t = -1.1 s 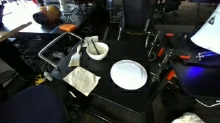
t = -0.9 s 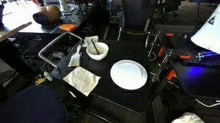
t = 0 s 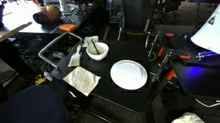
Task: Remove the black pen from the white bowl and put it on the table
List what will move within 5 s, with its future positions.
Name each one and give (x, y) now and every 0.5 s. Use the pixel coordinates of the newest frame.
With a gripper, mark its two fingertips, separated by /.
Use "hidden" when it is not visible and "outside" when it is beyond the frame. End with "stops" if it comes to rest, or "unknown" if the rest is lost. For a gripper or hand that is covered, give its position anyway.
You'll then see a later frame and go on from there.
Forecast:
gripper: outside outside outside outside outside (107, 15)/(92, 21) (103, 28)/(89, 35) (104, 34)/(91, 41) (104, 41)/(92, 47) (103, 44)/(92, 50) (100, 46)/(92, 50)

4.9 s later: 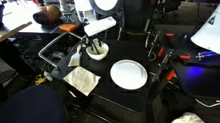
black pen: (96, 47) (96, 47) (96, 48) (93, 43) (98, 38) (109, 34) (118, 38) (127, 44) (126, 49) (125, 51) (124, 52)
gripper: (100, 46)/(93, 50) (99, 47)/(91, 51) (97, 51)/(94, 52) (94, 46)/(92, 46) (93, 34)/(91, 35) (107, 33)/(106, 34) (123, 38)/(122, 39) (127, 44)/(126, 45) (127, 52)/(125, 53) (126, 51)/(124, 52) (124, 40)/(116, 44)

